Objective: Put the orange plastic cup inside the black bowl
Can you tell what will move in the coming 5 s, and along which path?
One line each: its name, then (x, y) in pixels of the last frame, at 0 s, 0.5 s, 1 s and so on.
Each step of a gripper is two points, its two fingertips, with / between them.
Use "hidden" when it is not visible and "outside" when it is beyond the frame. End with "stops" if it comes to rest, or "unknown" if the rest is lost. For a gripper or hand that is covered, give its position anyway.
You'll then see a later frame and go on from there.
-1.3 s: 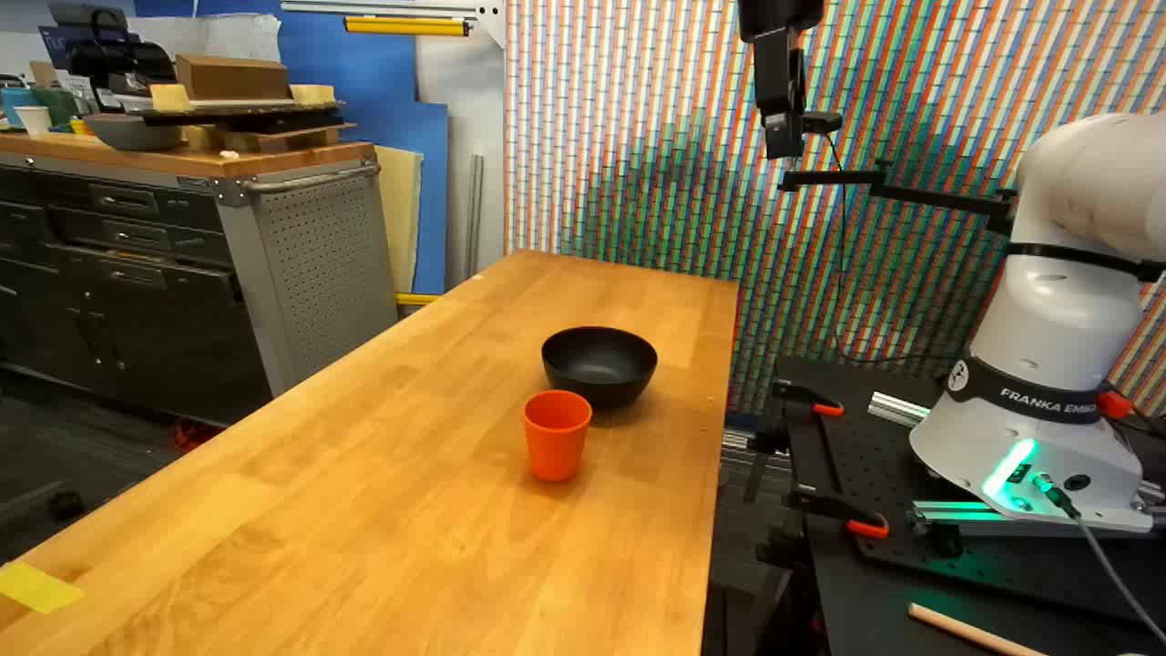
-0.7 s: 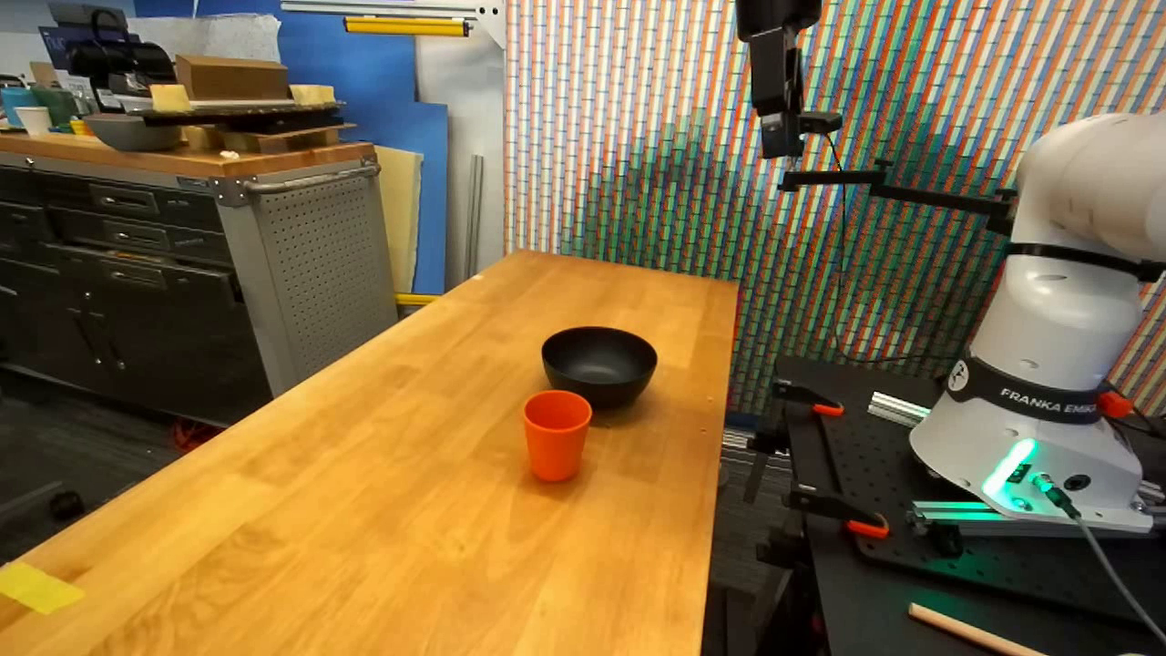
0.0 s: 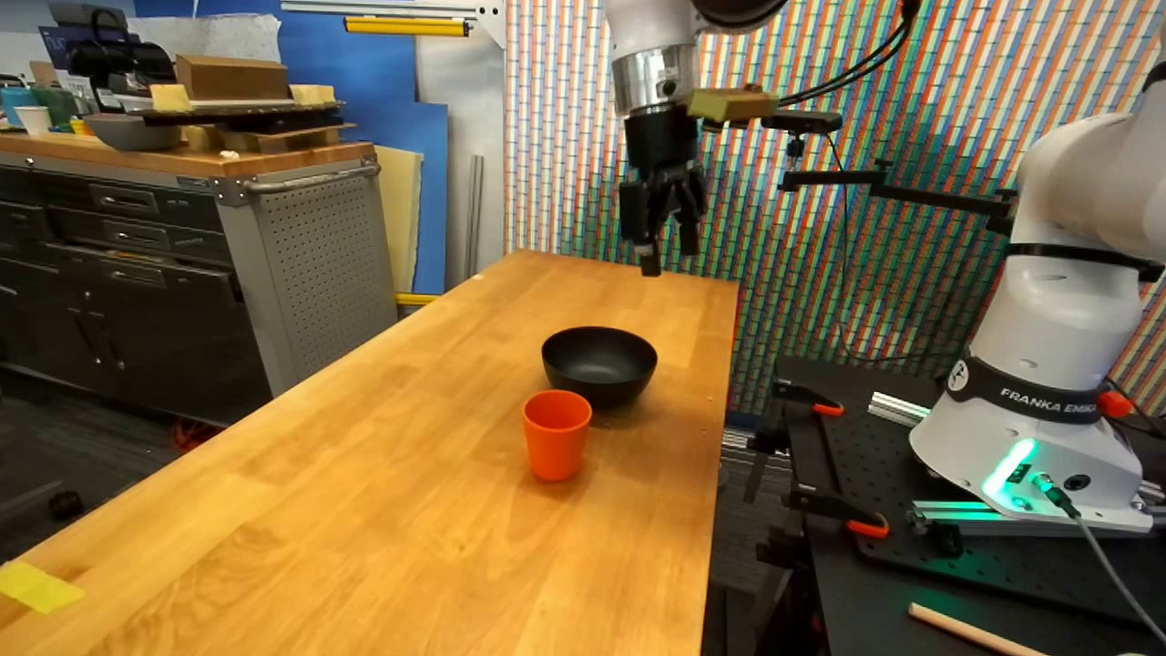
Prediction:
orange plastic cup: (556, 436) (556, 436) (556, 436) (554, 434) (543, 427) (531, 421) (525, 380) (552, 317) (587, 312) (611, 345) (616, 359)
gripper: (689, 253)/(654, 273) (647, 327)/(612, 357) (611, 365)/(576, 403) (581, 386)/(554, 414) (567, 399)/(560, 405) (558, 399)/(553, 402) (540, 350)/(538, 352) (556, 262)/(554, 263) (614, 286)/(612, 287) (631, 335)/(628, 337) (633, 294)/(602, 307)

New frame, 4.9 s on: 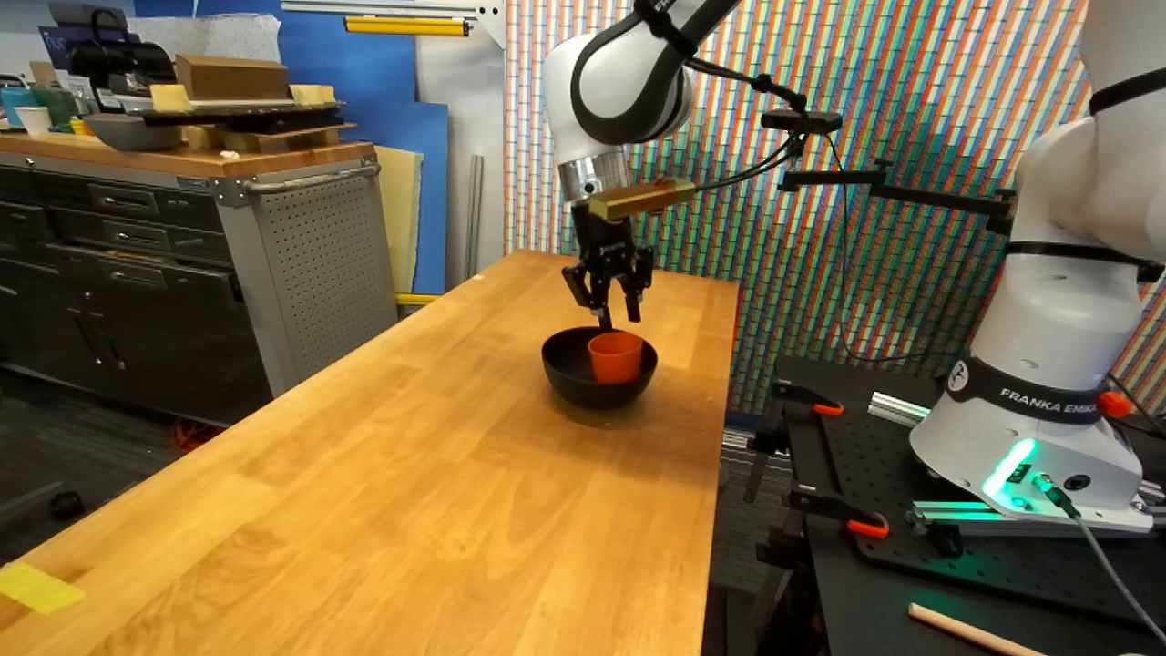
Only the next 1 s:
gripper: (634, 321)/(610, 331) (642, 201)/(599, 223) (726, 107)/(701, 144)

